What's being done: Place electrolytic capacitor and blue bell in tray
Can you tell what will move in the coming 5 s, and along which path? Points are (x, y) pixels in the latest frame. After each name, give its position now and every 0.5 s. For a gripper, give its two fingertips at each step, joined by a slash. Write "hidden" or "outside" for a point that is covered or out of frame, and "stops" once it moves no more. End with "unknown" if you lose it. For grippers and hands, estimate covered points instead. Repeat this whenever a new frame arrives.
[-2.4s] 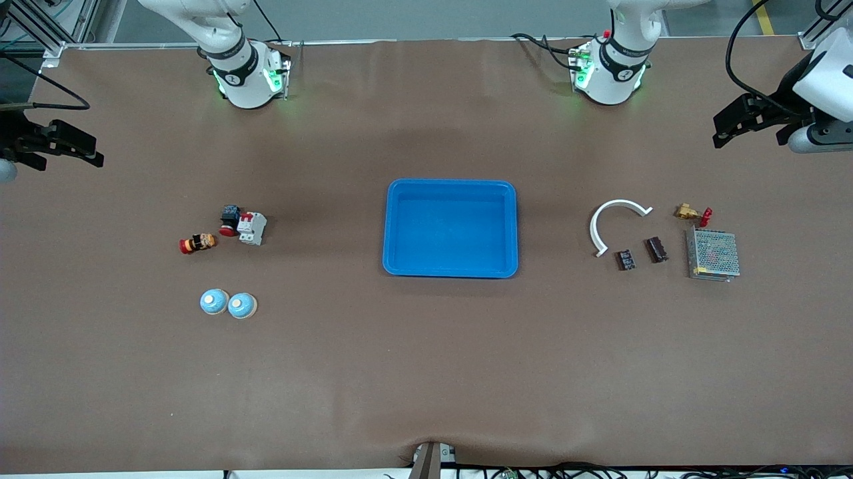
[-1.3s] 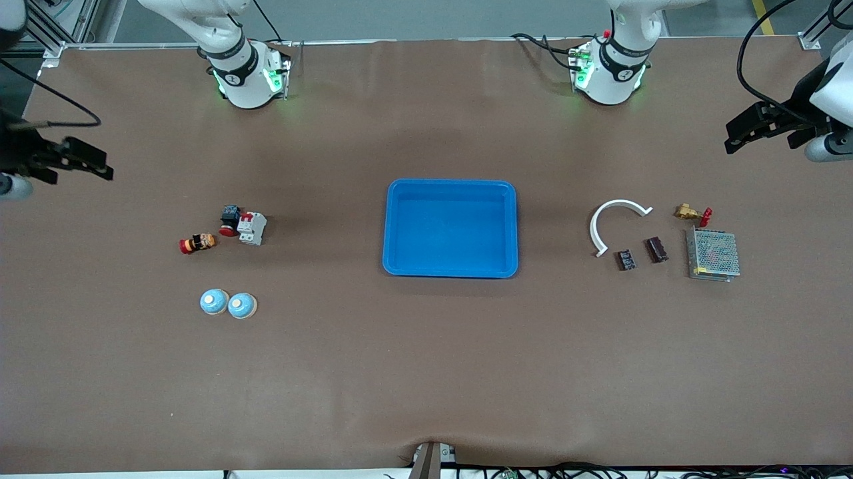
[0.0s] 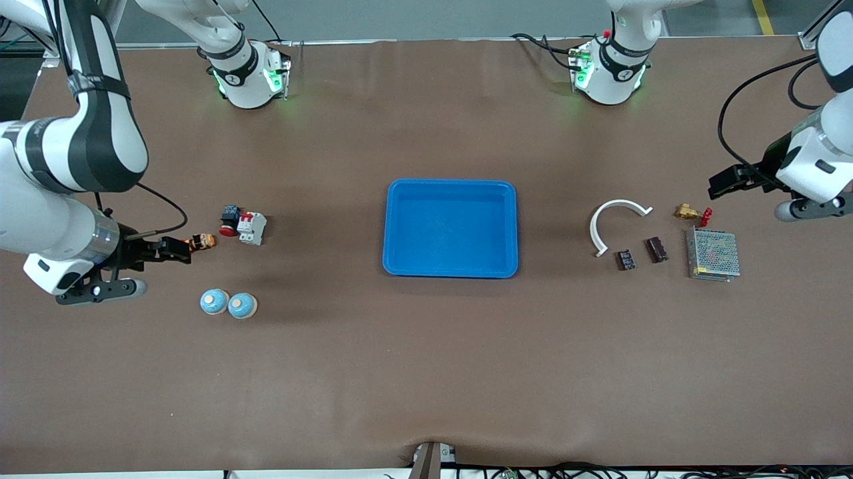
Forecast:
dark brown electrolytic capacitor: (656, 249) (656, 249) (656, 249) (656, 249) (656, 249) (656, 249) (656, 249) (656, 249) (665, 253) (661, 254) (616, 247)
robot's left gripper: (712, 196)/(760, 189) (696, 210)/(741, 203) (677, 227)/(718, 220) (670, 246)/(705, 237) (658, 251)/(685, 244) (654, 252)/(675, 246) (649, 252)/(670, 246) (649, 250)/(662, 246) (653, 253)/(663, 250) (663, 253)/(676, 250) (615, 247)/(628, 244)
robot's right gripper: (145, 267)/(189, 260) (169, 293)/(210, 285) (195, 308)/(234, 300) (209, 316)/(246, 307) (216, 322)/(250, 301) (214, 338)/(235, 303) (209, 339)/(227, 305) (216, 335)/(233, 301) (223, 330)/(239, 296) (221, 326)/(236, 292) (226, 322)/(241, 288)

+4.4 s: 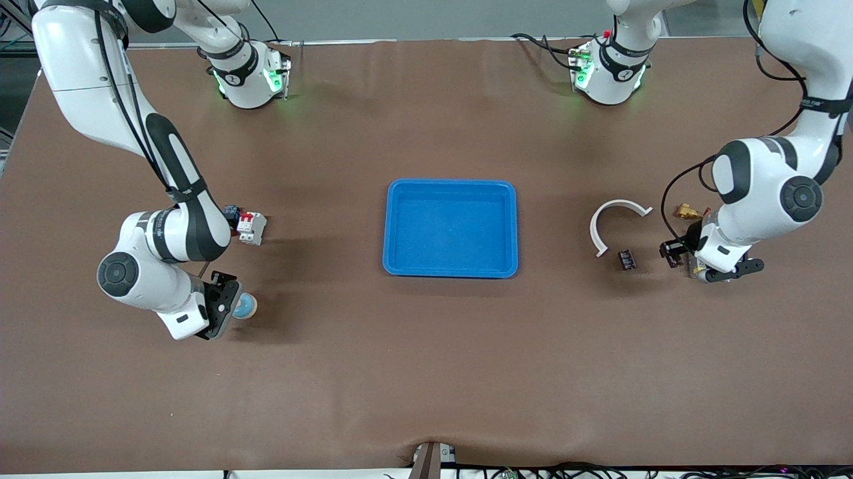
light blue bell: (241, 305) (241, 305) (241, 305) (241, 305) (241, 305) (241, 305) (241, 305) (243, 306) (245, 306) (246, 301) (257, 290)
dark brown electrolytic capacitor: (672, 255) (627, 249) (569, 235) (513, 219) (489, 212) (480, 211) (478, 211) hidden hidden hidden (494, 210)
robot's left gripper: (663, 254)/(675, 251) (629, 250)/(641, 246) (561, 234)/(573, 230) (517, 218)/(529, 213) (495, 212)/(506, 207) (485, 209)/(496, 204) (485, 208)/(496, 203) (486, 208)/(497, 203) (477, 218)/(507, 204) (478, 222)/(509, 206) (490, 229)/(524, 210)
robot's right gripper: (221, 327)/(236, 293) (223, 323)/(238, 289) (229, 321)/(244, 287) (229, 321)/(244, 288) (230, 322)/(245, 289) (232, 323)/(247, 290) (235, 322)/(249, 292) (238, 318)/(248, 296) (238, 318)/(249, 296) (240, 311)/(253, 290) (240, 302)/(256, 282)

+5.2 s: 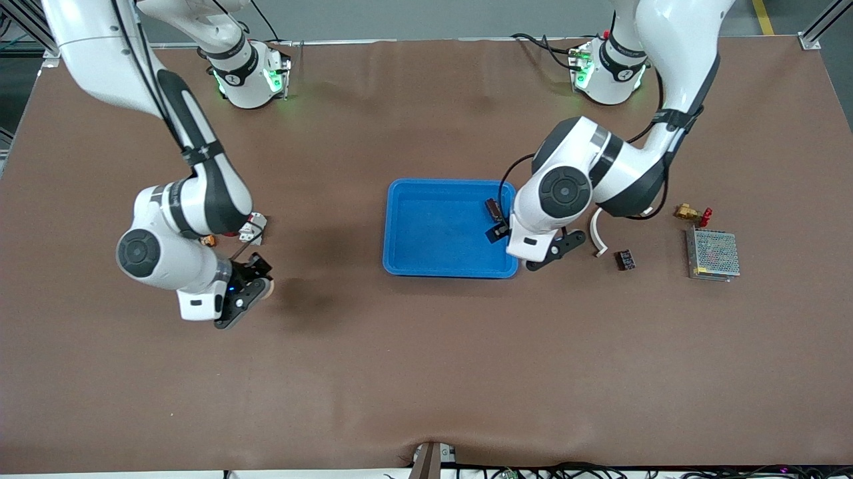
light blue bell: (261, 286) (317, 267) (373, 247) hidden hidden hidden hidden hidden (416, 239) stops
robot's left gripper: (497, 232)/(531, 212) (543, 240)/(581, 223) (597, 246)/(637, 233) (637, 250)/(676, 237) (630, 258)/(665, 245) (622, 262)/(652, 250) (619, 263)/(644, 253) (616, 263)/(639, 254) (620, 262)/(640, 255) (623, 260)/(634, 256) (624, 264)/(635, 260)
robot's right gripper: (250, 296)/(268, 278) (315, 268)/(338, 256) (360, 251)/(385, 242) (397, 240)/(421, 234) (403, 239)/(426, 233) (406, 240)/(428, 234) (405, 242)/(427, 236) (404, 243)/(428, 237) (399, 245)/(432, 237) (382, 234)/(418, 227) (283, 249)/(325, 250)

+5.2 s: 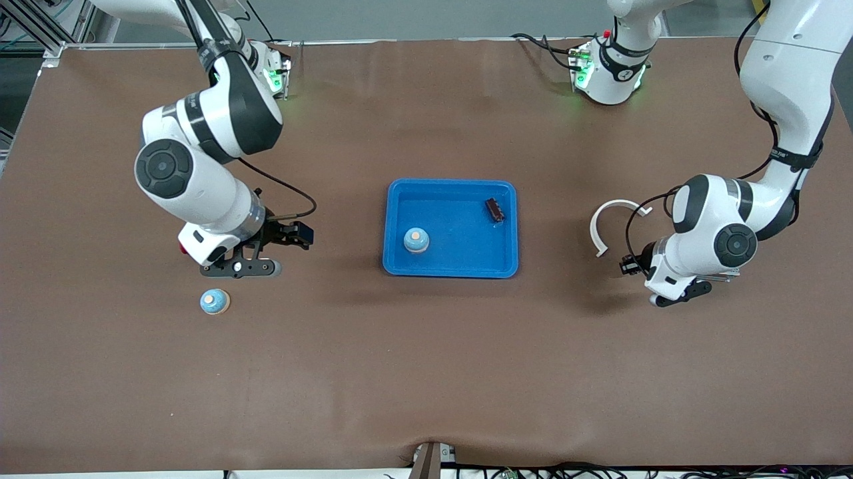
black electrolytic capacitor: (629, 266) (613, 265) (559, 258) (507, 250) (487, 251) (483, 253) (482, 254) hidden (489, 246) stops
robot's left gripper: (624, 266)/(635, 262) (608, 263)/(620, 258) (560, 255)/(571, 248) (509, 246)/(520, 239) (492, 245)/(502, 239) (485, 247)/(495, 241) (482, 252)/(501, 240) (476, 264)/(505, 245) (489, 268)/(520, 248) (539, 277)/(575, 258) (591, 278)/(632, 262)
robot's right gripper: (262, 246)/(305, 244) (204, 271)/(246, 263) (185, 286)/(226, 279) (169, 301)/(208, 295) (177, 309)/(214, 302) (185, 311)/(221, 302) (182, 311)/(217, 302) (188, 311)/(222, 302) (190, 310)/(224, 300) (194, 308)/(228, 298) (197, 308)/(226, 299)

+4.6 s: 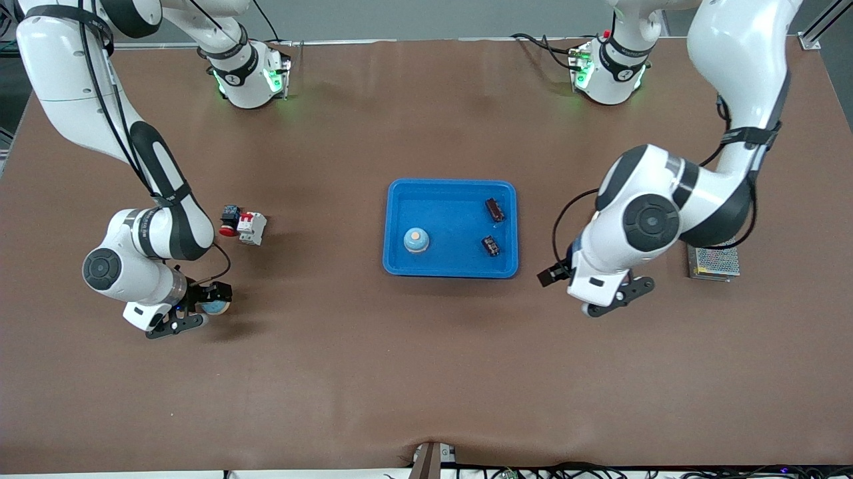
light blue bell: (213, 302) (213, 303) (213, 303) (216, 304) (227, 304) (265, 293) (322, 269) (367, 244) (400, 221) (423, 206) (428, 202)
robot's left gripper: (549, 278)/(586, 260) (600, 277)/(642, 262) (644, 269)/(690, 257) (674, 261)/(722, 249) (685, 242)/(735, 229) (693, 220)/(746, 209) (720, 183)/(775, 176) (725, 161)/(781, 154) stops
robot's right gripper: (194, 308)/(228, 298) (200, 308)/(225, 300) (200, 308)/(224, 301) (202, 308)/(226, 301) (214, 308)/(239, 302) (250, 295)/(276, 294) (311, 268)/(337, 271) (361, 235)/(388, 241) (396, 214)/(420, 220) (413, 198)/(437, 203) (418, 195)/(442, 200)

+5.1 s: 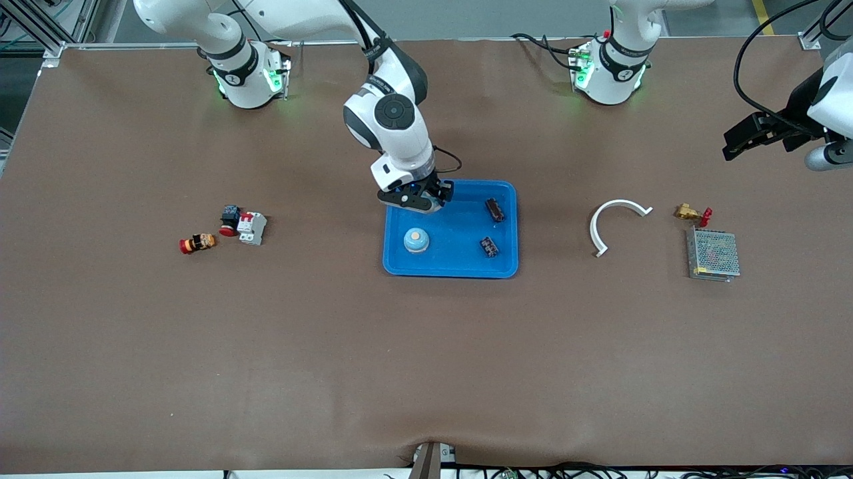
robot's right gripper: (418, 197)/(442, 202) (418, 203)/(440, 208) (417, 207)/(440, 212) (413, 207)/(442, 213) (412, 207)/(445, 213) (391, 168)/(428, 176) (312, 138)/(357, 142) (226, 147)/(274, 147) (142, 162)/(192, 159) (78, 163)/(129, 162) (58, 162)/(108, 162)

